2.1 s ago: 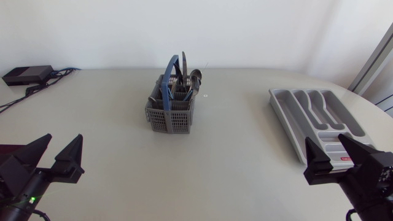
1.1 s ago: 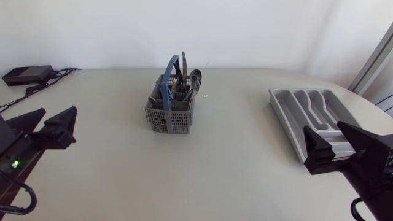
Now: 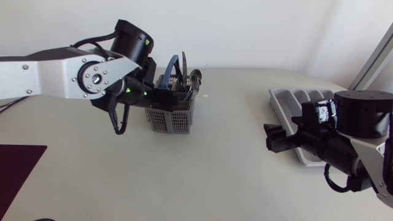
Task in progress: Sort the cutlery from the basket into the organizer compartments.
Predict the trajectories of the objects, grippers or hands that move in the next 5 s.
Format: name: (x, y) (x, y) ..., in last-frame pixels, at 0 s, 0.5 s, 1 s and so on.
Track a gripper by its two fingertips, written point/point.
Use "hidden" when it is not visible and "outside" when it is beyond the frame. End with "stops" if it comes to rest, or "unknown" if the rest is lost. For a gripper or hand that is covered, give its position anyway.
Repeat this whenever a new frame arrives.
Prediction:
gray cutlery basket with blue handle: (171, 103) (171, 103) (167, 108) (160, 123) (158, 131) (158, 131) (158, 131) (158, 132) (158, 138) (166, 146) (180, 142)
light blue straw: (185, 99) (185, 99) (180, 106) (170, 128) (165, 140) (165, 140) (165, 140) (164, 142) (156, 150) (154, 159) (161, 150)
metal fork: hidden hidden hidden hidden hidden (171, 130) (171, 130) (171, 131) (169, 140) (172, 155) (180, 153)
metal table knife: (194, 85) (194, 85) (190, 91) (187, 107) (187, 114) (187, 114) (187, 114) (188, 115) (187, 121) (186, 125) (199, 125)
robot's left gripper: (147, 102)/(171, 107) (161, 100)/(171, 102) (162, 103)/(167, 104) (141, 136)/(146, 138) (105, 120)/(126, 131) (104, 155)/(111, 163) (119, 152)/(120, 152) (121, 150)/(121, 150) (117, 149)/(117, 149) (126, 149)/(126, 149) (144, 133)/(144, 133)
robot's right gripper: (263, 127)/(292, 120) (261, 129)/(290, 122) (260, 129)/(289, 122) (259, 128)/(288, 121) (244, 112)/(271, 104) (218, 101)/(229, 100) (208, 103)/(209, 103) (189, 102)/(189, 102) (191, 118)/(191, 118) (205, 135)/(205, 135) (217, 135)/(217, 135)

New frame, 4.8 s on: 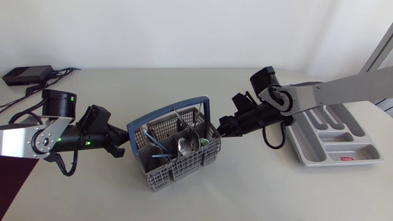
gray cutlery basket with blue handle: (176, 145) (185, 137) (188, 133) (188, 133) (188, 133) (191, 129) stops
light blue straw: (159, 156) (164, 142) (166, 136) (166, 136) (166, 136) (167, 129) stops
metal fork: (177, 157) (184, 148) (184, 143) (184, 143) (184, 143) (184, 138) stops
metal table knife: (195, 126) (206, 123) (208, 119) (208, 119) (208, 119) (207, 115) stops
robot's left gripper: (135, 140)/(135, 140) (151, 123)/(151, 123) (149, 114)/(149, 114) (127, 117)/(129, 118) (145, 142)/(145, 142) (155, 135)/(155, 135) (149, 129)/(149, 129) (139, 135)/(142, 138) (146, 123)/(152, 129) (152, 119)/(157, 125) (155, 125)/(161, 131)
robot's right gripper: (213, 137)/(213, 137) (221, 133)/(221, 133) (229, 131)/(229, 131) (237, 128)/(246, 128) (237, 133)/(238, 133) (228, 140)/(228, 140) (232, 139)/(232, 139) (241, 139)/(252, 136) (243, 142)/(259, 137) (244, 145)/(261, 139) (247, 144)/(265, 138)

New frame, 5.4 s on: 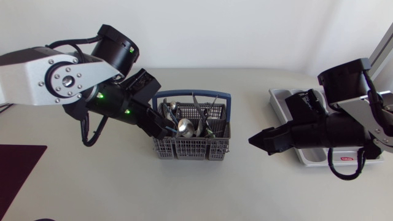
light blue straw: (166, 126) (166, 126) (166, 126) (167, 127) (162, 125) (148, 107) (142, 87) (187, 111) (202, 123) (203, 126) (231, 118)
robot's left gripper: (159, 125)/(165, 130) (162, 125)/(168, 131) (163, 127)/(167, 131) (171, 129)/(171, 130) (160, 127)/(160, 127) (141, 107)/(141, 107) (125, 82)/(125, 82) (173, 103)/(173, 103) (195, 121)/(195, 121) (198, 119)/(198, 119) (179, 77)/(188, 79)
robot's right gripper: (248, 142)/(265, 137) (248, 142)/(266, 136) (249, 141)/(266, 136) (249, 143)/(267, 137) (249, 143)/(267, 137) (246, 146)/(264, 138) (236, 137)/(258, 111) (221, 140)/(240, 104) (208, 142)/(220, 117) (207, 138)/(209, 133) (217, 141)/(218, 140)

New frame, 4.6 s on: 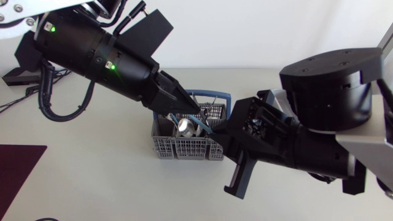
light blue straw: (203, 126) (237, 117) (274, 107) (298, 110) (309, 120) (301, 128) (297, 131) stops
robot's left gripper: (198, 118)/(198, 118) (164, 63)/(174, 64) (135, 90)/(145, 100) (158, 132)/(166, 147) (164, 133)/(173, 146) (164, 131)/(173, 144) (165, 131)/(173, 144) (167, 134)/(175, 147) (173, 135)/(180, 147) (178, 133)/(183, 141) (182, 133)/(183, 134)
robot's right gripper: (208, 137)/(209, 134) (222, 141)/(223, 140) (270, 115)/(271, 114) (295, 115)/(295, 115) (304, 123)/(305, 123) (298, 131)/(298, 131) (291, 128)/(305, 127) (288, 122)/(308, 118) (279, 120)/(301, 115) (277, 124)/(298, 118) (276, 124)/(298, 118)

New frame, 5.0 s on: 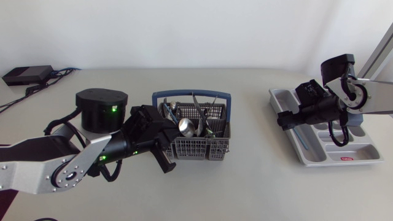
metal fork: (182, 136) (168, 117) (146, 93) (143, 66) (173, 86) (198, 104) (200, 106) (208, 108) (247, 98) (311, 94) (329, 98)
robot's left gripper: (182, 133)/(183, 134) (165, 112)/(165, 113) (149, 89)/(149, 89) (143, 53)/(143, 53) (179, 74)/(179, 74) (203, 91)/(203, 91) (205, 94)/(205, 94) (198, 89)/(200, 89) (153, 43)/(161, 38) (168, 78)/(182, 87) (170, 93)/(183, 104)
robot's right gripper: (276, 124)/(298, 118) (273, 124)/(294, 118) (257, 111)/(278, 101) (233, 122)/(251, 101) (213, 138)/(229, 108) (193, 140)/(207, 113) (191, 130)/(198, 117) (195, 126)/(196, 125) (243, 106)/(243, 106) (307, 104)/(307, 104) (326, 100)/(326, 100)

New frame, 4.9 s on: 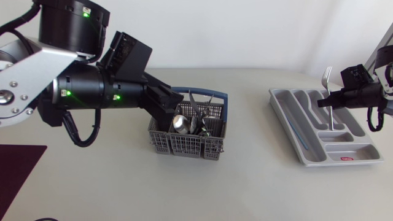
metal fork: (329, 98) (330, 99) (326, 104) (323, 110) (323, 110) (323, 110) hidden hidden hidden hidden hidden
metal table knife: (203, 114) (203, 114) (203, 114) (203, 114) (203, 114) (203, 114) (203, 114) (203, 114) (201, 114) (194, 114) (183, 93)
robot's left gripper: (170, 94)/(183, 104) (174, 95)/(187, 107) (174, 97)/(188, 109) (175, 99)/(188, 110) (188, 115)/(199, 131) (198, 125)/(206, 142) (201, 130)/(207, 148) (207, 132)/(210, 145) (205, 134)/(206, 135) (198, 122)/(198, 122) (190, 90)/(190, 90)
robot's right gripper: (325, 102)/(325, 102) (328, 102)/(328, 102) (324, 108)/(324, 108) (316, 111)/(326, 110) (312, 98)/(328, 95) (288, 117)/(305, 110) (278, 125)/(295, 116) (273, 131)/(288, 121) (270, 131)/(285, 121) (263, 133)/(279, 122) (253, 136)/(269, 121)

